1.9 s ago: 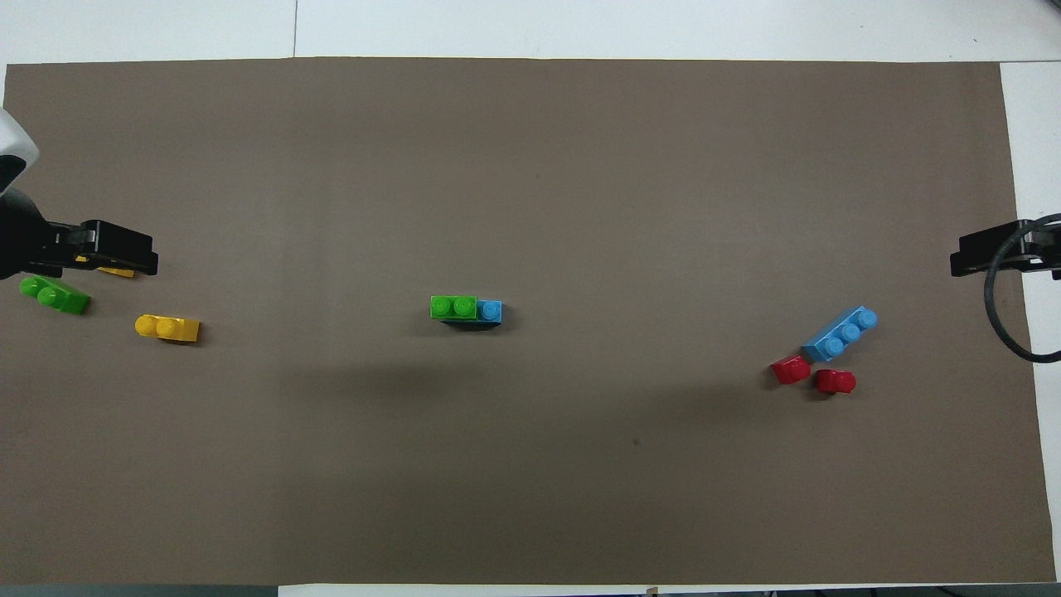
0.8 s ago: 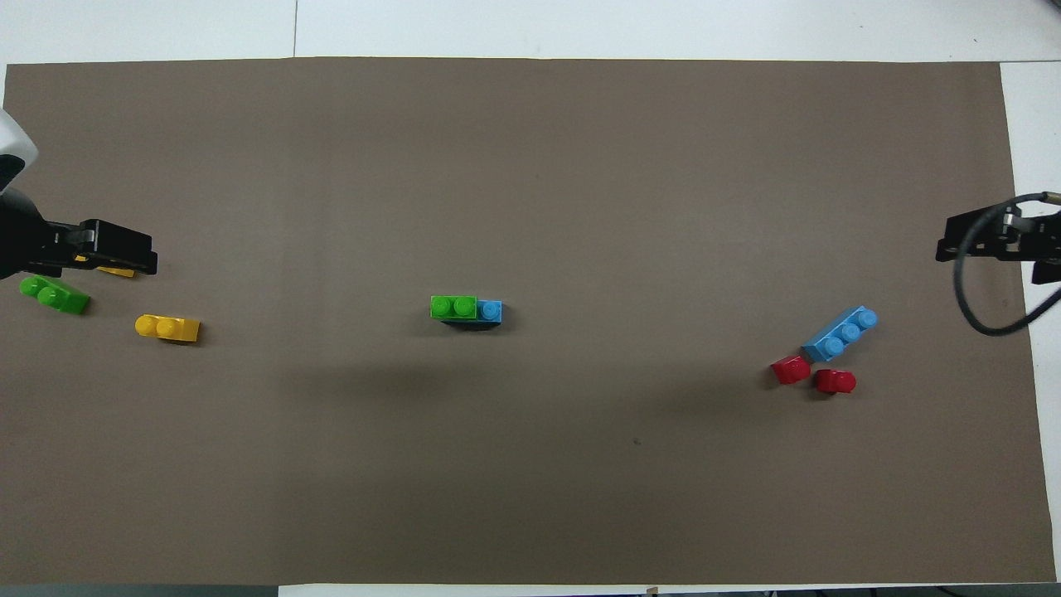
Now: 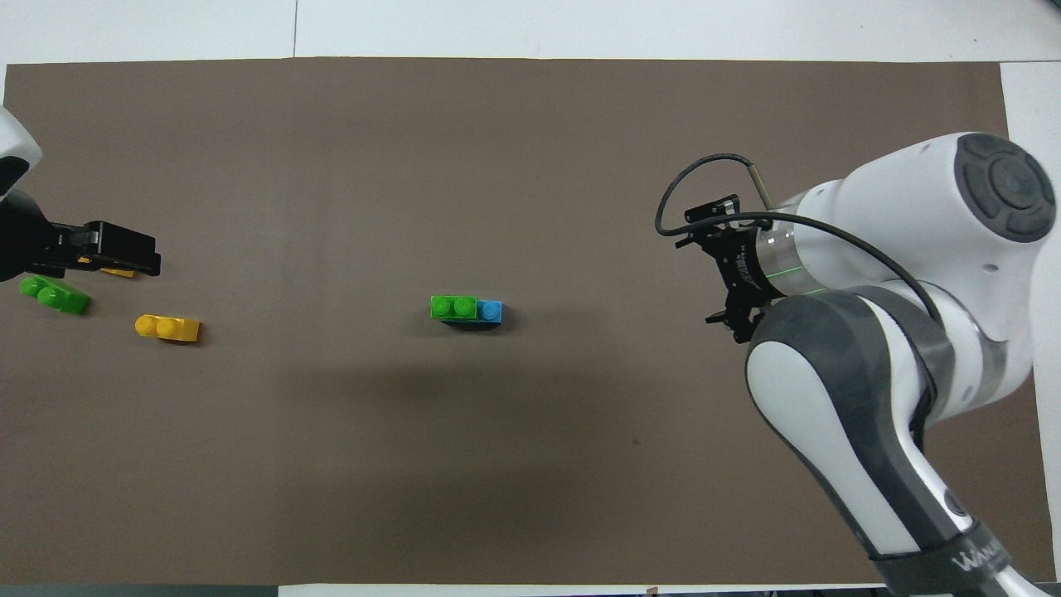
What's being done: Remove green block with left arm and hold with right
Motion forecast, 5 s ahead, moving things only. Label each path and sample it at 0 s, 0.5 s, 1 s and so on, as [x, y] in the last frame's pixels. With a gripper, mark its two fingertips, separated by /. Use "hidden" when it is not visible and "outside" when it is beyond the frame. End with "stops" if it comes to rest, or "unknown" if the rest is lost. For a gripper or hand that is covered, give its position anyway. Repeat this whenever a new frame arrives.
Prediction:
green block: [454, 308] [454, 308] [454, 308] [454, 308] [454, 308] [454, 308] [454, 308] hidden hidden hidden [402, 308]
long blue block: [472, 313] [472, 313] [472, 313] [472, 313] [472, 313] [472, 313] [470, 316] [469, 317] [469, 317] [471, 315] [499, 295]
robot's left gripper: [148, 263]/[57, 266] [112, 265]/[19, 272] [174, 258]/[94, 303] [314, 271]/[275, 344] [389, 283]/[387, 354] [423, 271]/[429, 336] [439, 272]/[446, 335] [454, 288]/[459, 346] [456, 303]/[458, 325] [443, 296]/[444, 320] [365, 289]/[364, 316]
robot's right gripper: [678, 316]/[655, 250] [591, 321]/[580, 260] [548, 335]/[542, 278] [517, 342]/[514, 286] [504, 343]/[502, 290] [495, 345]/[494, 294] [493, 329]/[492, 308] [493, 328]/[492, 307] [493, 326]/[492, 305] [493, 325]/[493, 304] [566, 276]/[563, 254]

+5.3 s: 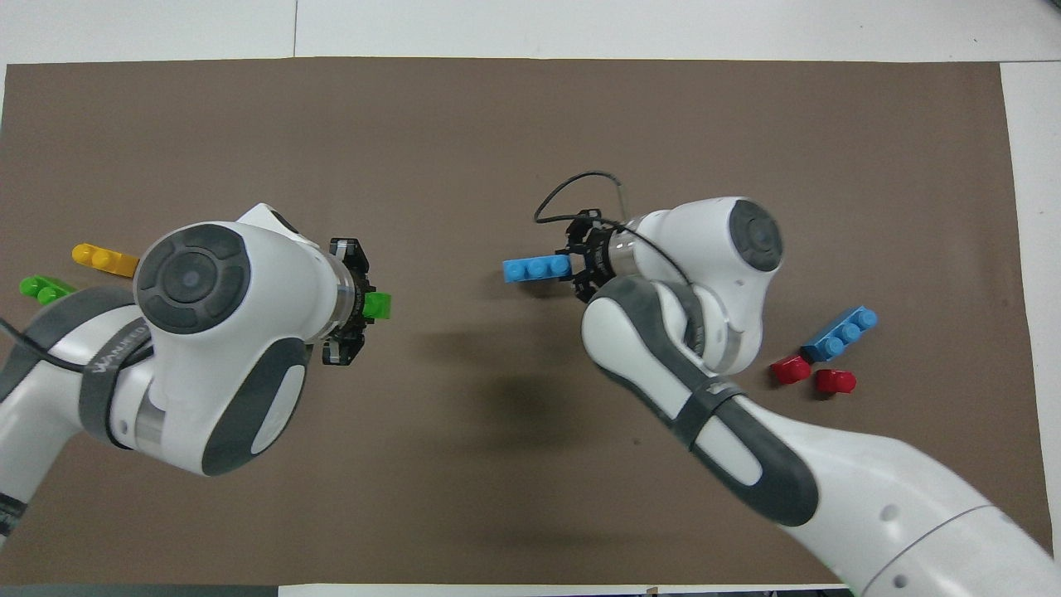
green block: [365, 305] [213, 287] [202, 256] [208, 240] [211, 231] stops
long blue block: [537, 269] [769, 271] [779, 286] stops
robot's left gripper: [295, 287]/[288, 313] [214, 271]/[203, 294] [204, 242]/[192, 262] [211, 222]/[199, 240] [215, 207]/[191, 238] [210, 186]/[170, 230] [166, 183]/[105, 219] [104, 234]/[19, 250] [84, 267]/outside stops
robot's right gripper: [689, 254]/[683, 232] [791, 280]/[786, 259] [797, 294]/[791, 273] [803, 307]/[792, 263] [836, 300]/[809, 243] [939, 266]/[867, 233] [1038, 250]/[944, 243] [1029, 235]/[937, 228] [1030, 236]/[938, 229] [1028, 248]/[937, 242] [1028, 248]/[937, 243]

